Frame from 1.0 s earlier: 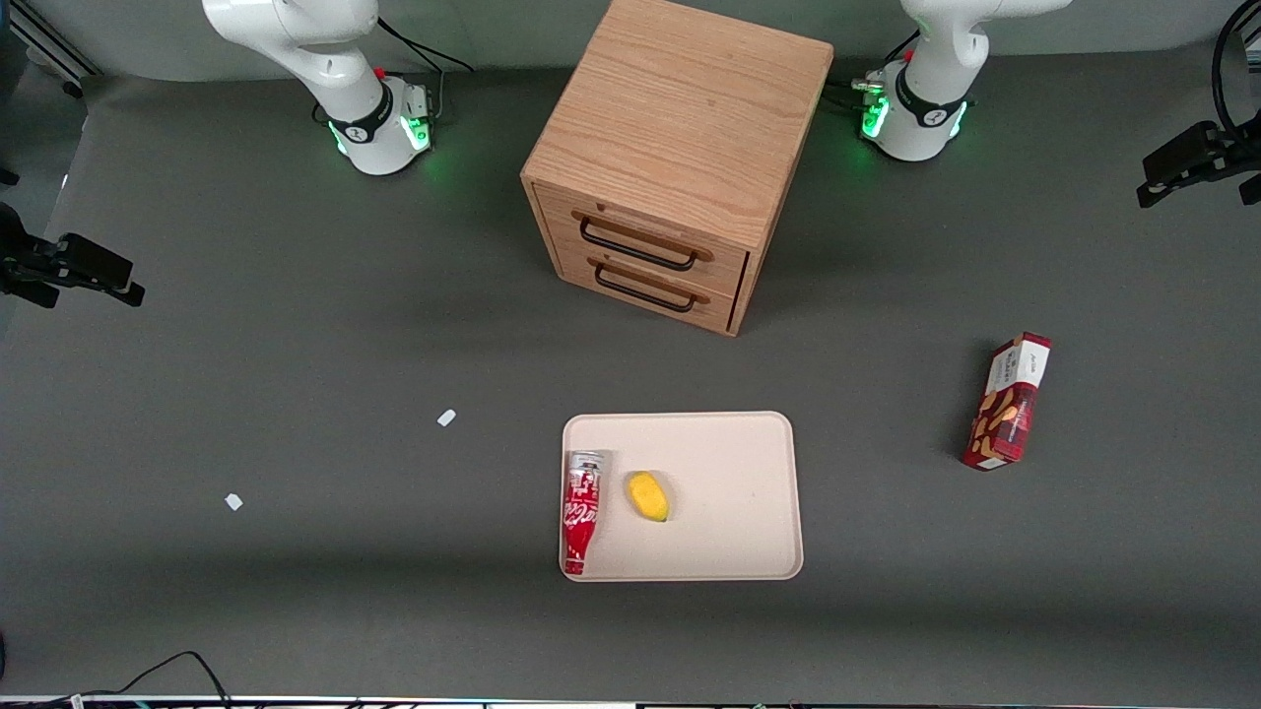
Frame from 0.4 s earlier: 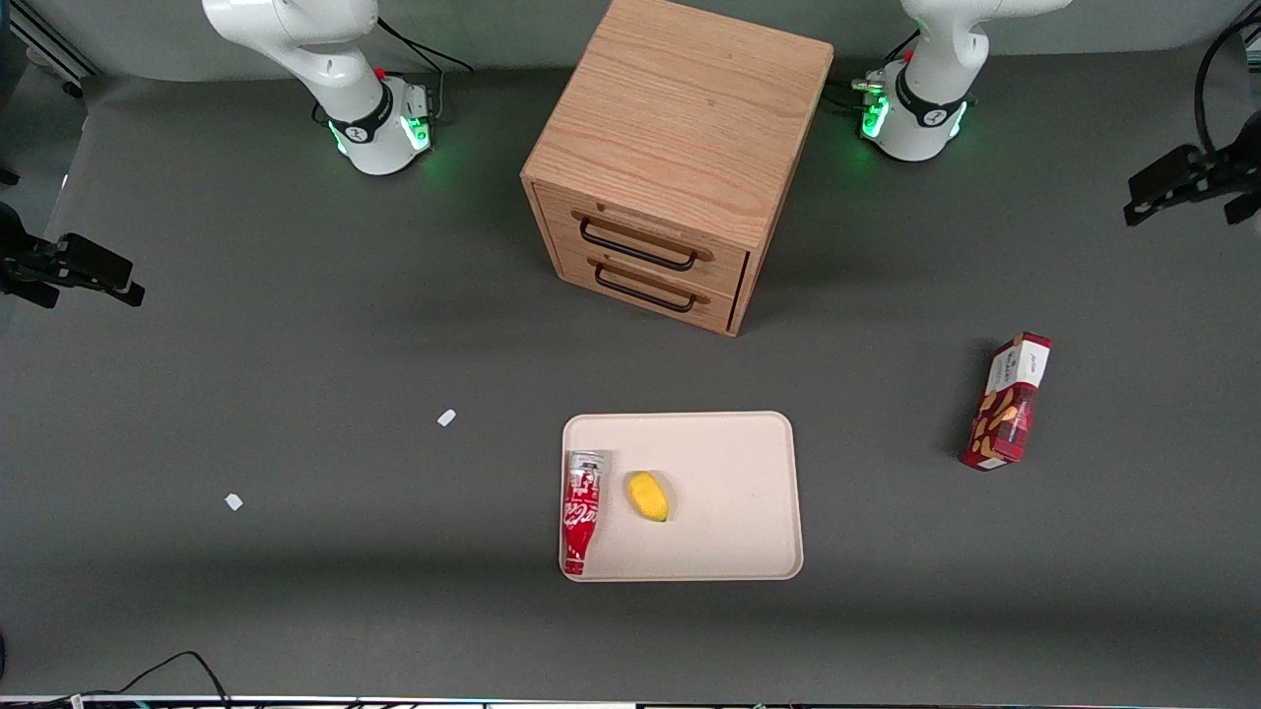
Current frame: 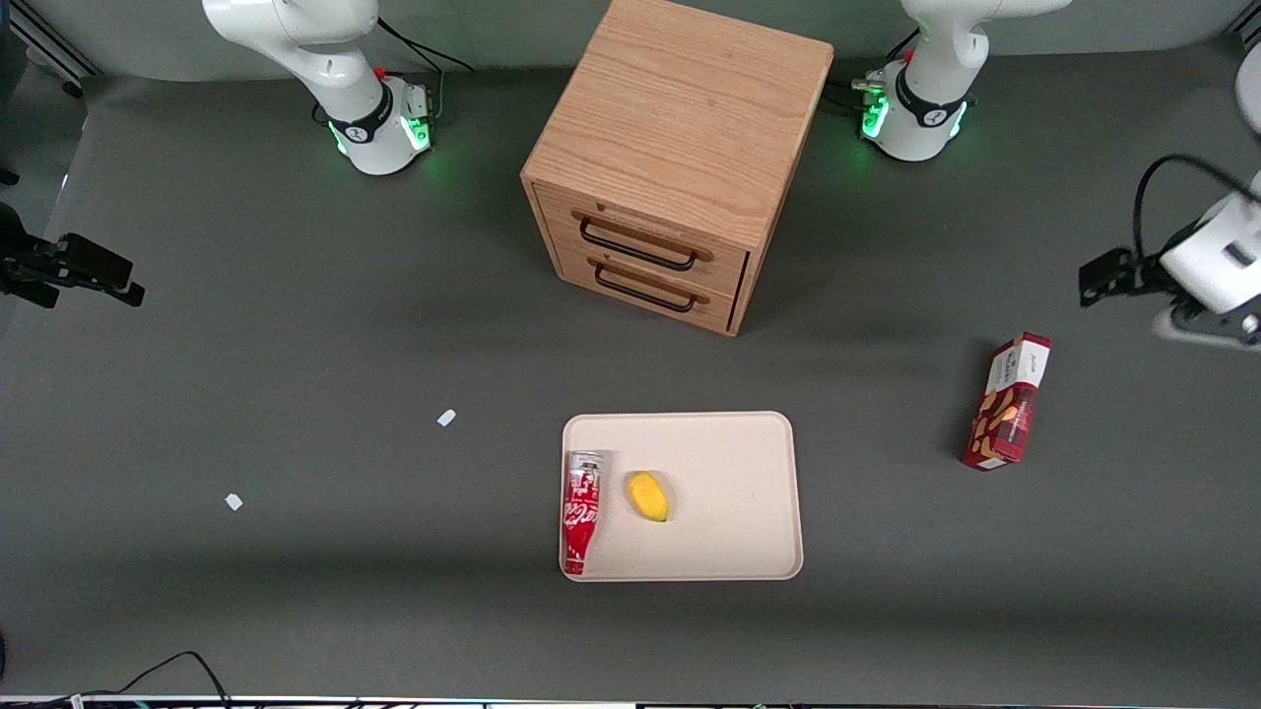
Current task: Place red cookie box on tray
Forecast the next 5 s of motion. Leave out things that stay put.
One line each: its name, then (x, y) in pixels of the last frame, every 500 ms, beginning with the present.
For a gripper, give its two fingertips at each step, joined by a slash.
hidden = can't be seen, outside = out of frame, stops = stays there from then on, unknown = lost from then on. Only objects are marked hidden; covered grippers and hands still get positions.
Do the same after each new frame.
red cookie box: (1007, 402) (1007, 402) (1007, 402) (1007, 403) (1007, 404) (1029, 407) (1027, 420) (916, 454) (821, 481) (791, 486) (785, 485)
gripper: (1084, 299)/(1168, 310) (1031, 370)/(1099, 384) (991, 393)/(1051, 407) (980, 397)/(1032, 410) (995, 404)/(1008, 407) (1013, 407)/(1023, 410) (1024, 421)/(1035, 423) (906, 459)/(917, 459) (811, 486)/(821, 486) (783, 491)/(792, 491) (776, 489)/(785, 489)

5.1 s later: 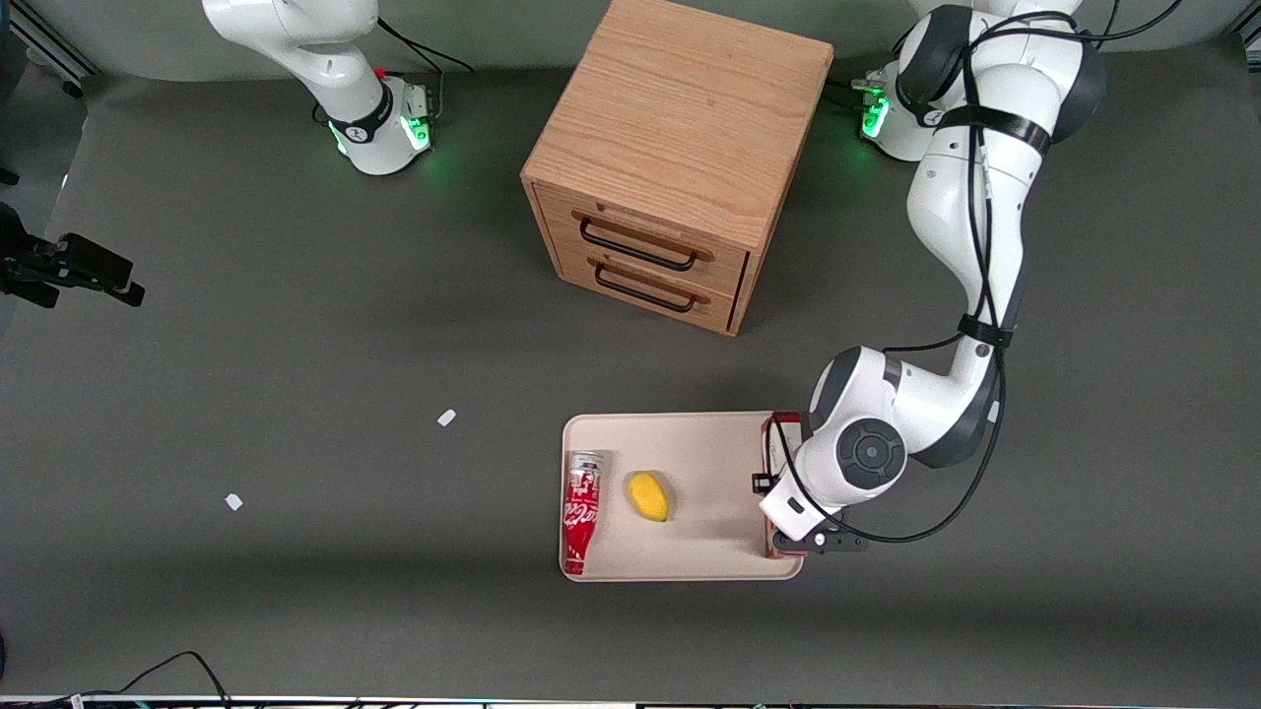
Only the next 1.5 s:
gripper: (774, 491)/(791, 492) (756, 500)/(812, 499) (778, 508)/(840, 503) (941, 424)/(1010, 414)

